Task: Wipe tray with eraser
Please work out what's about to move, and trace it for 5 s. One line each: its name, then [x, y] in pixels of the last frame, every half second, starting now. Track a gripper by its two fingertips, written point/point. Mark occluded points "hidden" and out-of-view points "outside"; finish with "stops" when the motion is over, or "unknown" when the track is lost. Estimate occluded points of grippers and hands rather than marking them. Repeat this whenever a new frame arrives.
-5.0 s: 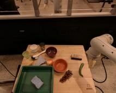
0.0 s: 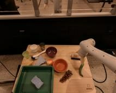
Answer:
tan and black eraser: [76, 57] [77, 57] [77, 58] [77, 58] [77, 58] [77, 59] [77, 59] [78, 59] [78, 59] stops
robot's right gripper: [82, 64]/[76, 54] [81, 63]/[75, 54] [80, 63]/[74, 54] [80, 63]/[74, 54] [79, 63]/[74, 54] [79, 63]/[74, 55] [78, 61]/[76, 59] [78, 59]/[77, 59] [78, 59]/[77, 59] [77, 60]/[76, 59] [76, 60]/[76, 60]

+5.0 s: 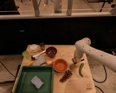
tan and black eraser: [78, 60] [75, 61] [71, 62] [68, 63] [65, 64] [62, 65] [58, 66] [55, 68] [52, 69] [49, 70] [45, 71]
robot's right gripper: [76, 60]/[76, 60] [74, 60]/[73, 59] [70, 60]/[70, 60] [66, 61]/[66, 60] [62, 61]/[62, 60] [58, 61]/[57, 61] [55, 63]/[55, 63] [53, 65]/[53, 64] [50, 68]/[50, 67] [47, 71]/[46, 70] [45, 72]/[44, 72]

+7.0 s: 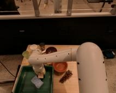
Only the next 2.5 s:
tan and black eraser: [41, 73] [41, 76] [42, 78] [45, 78] [46, 76] [45, 75]
robot's right gripper: [40, 75]/[39, 75] [40, 79]/[39, 78] [41, 81]/[40, 81] [44, 80]/[44, 80] [46, 78]/[45, 78] [43, 77]/[42, 77]

